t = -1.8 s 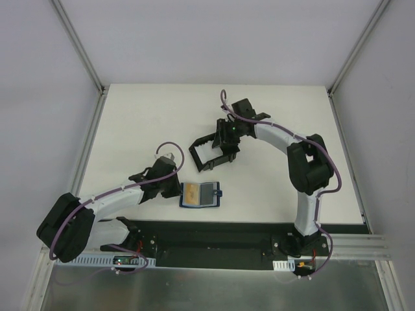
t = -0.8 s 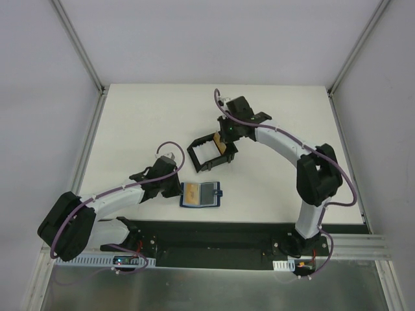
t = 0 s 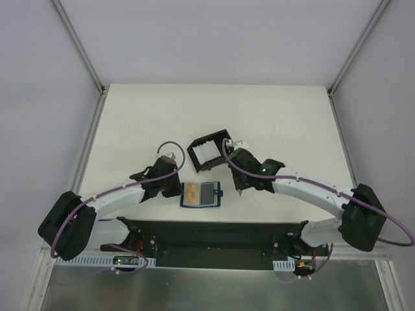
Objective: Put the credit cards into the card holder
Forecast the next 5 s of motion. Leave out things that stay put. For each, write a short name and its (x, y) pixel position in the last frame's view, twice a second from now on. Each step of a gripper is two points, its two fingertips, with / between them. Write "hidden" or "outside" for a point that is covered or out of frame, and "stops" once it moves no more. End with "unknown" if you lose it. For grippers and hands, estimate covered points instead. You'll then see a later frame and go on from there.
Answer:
gold credit card with stripe: (239, 187) (235, 187) (234, 187) (219, 185) (203, 182) (190, 180) (189, 181) (188, 183) (189, 186) (194, 194) (198, 201)
robot's right gripper: (238, 182)/(238, 182) (233, 185)/(234, 185) (233, 186)/(233, 186) (205, 181)/(205, 181) (193, 181)/(193, 181) (188, 182)/(188, 182) (188, 184)/(188, 184) (188, 185)/(188, 185) (186, 186)/(186, 186) (189, 188)/(189, 188) (192, 190)/(192, 190)

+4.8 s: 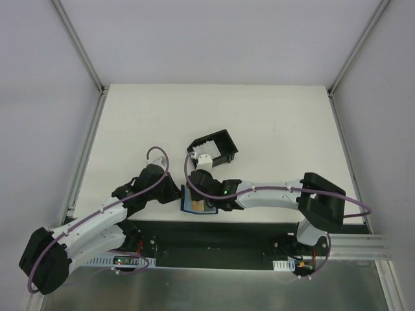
gold credit card with stripe: (198, 200) (198, 202) (199, 203) (199, 203) (199, 203) (198, 203) hidden hidden (208, 198) (205, 194) (207, 192)
robot's right gripper: (191, 189)/(191, 189) (193, 192)/(193, 192) (190, 191)/(190, 191) (189, 190)/(189, 190) (191, 191)/(191, 191) (191, 193)/(191, 193) (189, 194)/(189, 194) (191, 194)/(191, 194) (207, 192)/(207, 192) stops

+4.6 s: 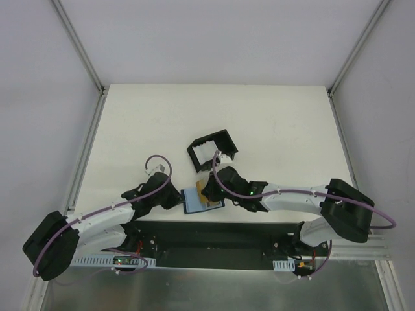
robot's right gripper: (202, 192)/(202, 192) (205, 192)/(205, 192) (208, 194)/(208, 194) (206, 194)/(206, 194) (204, 195)/(204, 195) (202, 194)/(206, 195) (201, 193)/(209, 193) (196, 194)/(203, 194) (199, 189)/(207, 189) (209, 148)/(222, 145) (205, 148)/(220, 145)

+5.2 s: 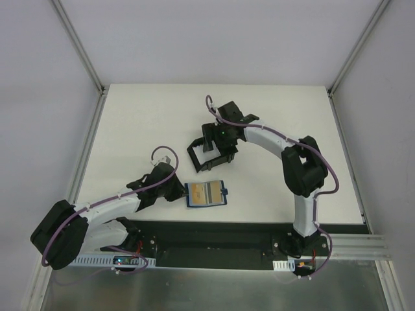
gold credit card: hidden hidden hidden hidden (215, 144) (219, 142) (209, 155) (192, 176) (193, 178) (194, 181) (194, 182)
robot's right gripper: (205, 151)/(221, 147) (203, 153)/(218, 151) (206, 151)/(217, 150) (210, 149)/(215, 149) (216, 145)/(216, 145) (221, 138)/(221, 138) (201, 171)/(201, 171) (191, 177)/(191, 177) (193, 179)/(193, 179) (195, 182)/(195, 182) (195, 184)/(195, 184)

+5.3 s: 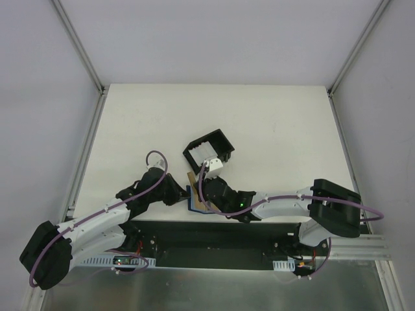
gold credit card: (194, 183) (192, 183) (195, 184) hidden hidden hidden (209, 194) stops
robot's right gripper: (194, 184)/(194, 184) (193, 185)/(193, 185) (195, 185)/(195, 185) (200, 186)/(200, 186) (207, 185)/(207, 185) (208, 191)/(208, 191) (209, 194)/(209, 194) stops

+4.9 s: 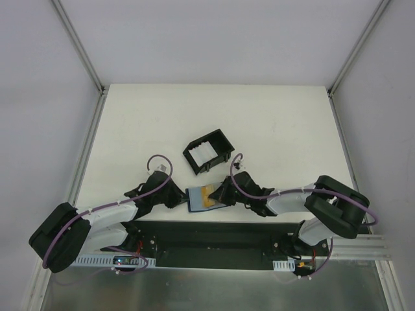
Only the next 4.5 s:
blue card holder: (208, 198) (208, 198) (207, 198) (207, 198) (207, 198) (207, 197) (207, 194) (206, 190) stops
gold credit card: (209, 196) (211, 196) (207, 196) (206, 196) (204, 196) (200, 197) (198, 194) (197, 191) stops
robot's right gripper: (209, 197)/(209, 197) (212, 198)/(212, 198) (208, 198)/(208, 198) (209, 195)/(215, 197) (204, 194)/(211, 195) (199, 197)/(205, 197) (204, 177)/(217, 175) (204, 144)/(219, 141) (204, 148)/(220, 144) (203, 148)/(219, 144)

